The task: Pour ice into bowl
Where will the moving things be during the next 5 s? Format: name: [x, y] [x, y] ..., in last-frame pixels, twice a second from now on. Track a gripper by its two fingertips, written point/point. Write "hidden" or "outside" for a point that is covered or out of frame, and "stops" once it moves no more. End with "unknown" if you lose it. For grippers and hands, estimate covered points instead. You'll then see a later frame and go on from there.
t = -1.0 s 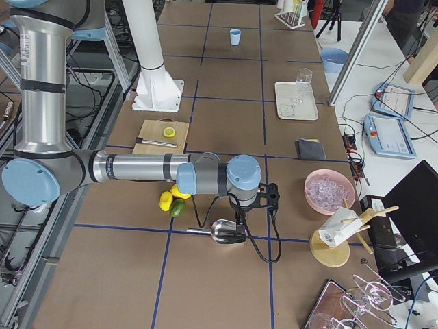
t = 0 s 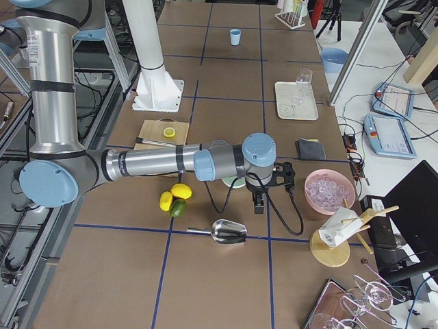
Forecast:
pale green bowl: [234, 178] [234, 178] [234, 178] [236, 178] [237, 177] [238, 174] [239, 147] [241, 120] [240, 96] [234, 78] [233, 74]
robot's left gripper: outside outside outside outside outside outside outside [236, 2]/[234, 6] [233, 10]/[232, 14] [230, 19]/[230, 24] [228, 24]/[227, 29]
robot's right gripper: [256, 185]/[258, 209] [252, 181]/[253, 203] [245, 173]/[243, 193] [235, 176]/[234, 194] [234, 180]/[233, 193] [234, 183]/[234, 184] [235, 159]/[235, 160] [239, 124]/[238, 124] [231, 94]/[230, 95] [223, 80]/[222, 80] [229, 82]/[228, 82]

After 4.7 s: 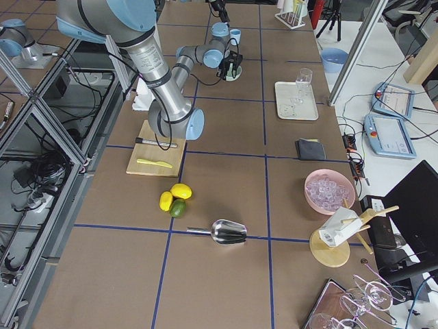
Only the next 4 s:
robot's left gripper: [229, 22]/[228, 27] [227, 24]/[227, 30] [227, 25]/[226, 32] [225, 29]/[225, 35] [226, 29]/[227, 35] [229, 30]/[230, 36] [232, 29]/[233, 35] [233, 32]/[235, 39] [234, 35]/[235, 42]
robot's right gripper: [224, 79]/[224, 80] [230, 83]/[230, 83] [233, 79]/[230, 83] [241, 67]/[235, 78] [245, 64]/[240, 76] [247, 72]/[242, 83] stops

